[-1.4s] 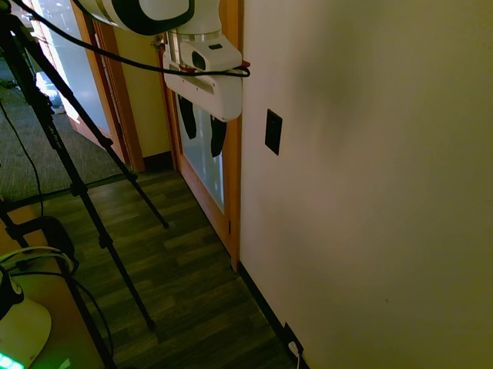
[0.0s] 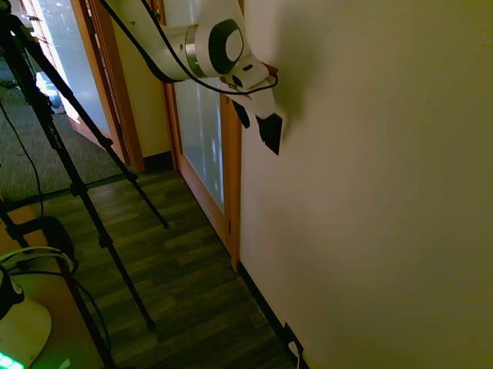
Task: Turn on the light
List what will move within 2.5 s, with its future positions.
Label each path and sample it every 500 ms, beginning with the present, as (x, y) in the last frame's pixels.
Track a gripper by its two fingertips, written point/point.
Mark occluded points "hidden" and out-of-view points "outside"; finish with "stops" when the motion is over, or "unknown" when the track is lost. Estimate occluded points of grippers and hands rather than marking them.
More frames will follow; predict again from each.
robot gripper: (247, 128)/(267, 143) (256, 133)/(275, 148) (259, 136)/(273, 147) (260, 132)/(270, 139) (261, 123)/(268, 127) (262, 114)/(265, 115)

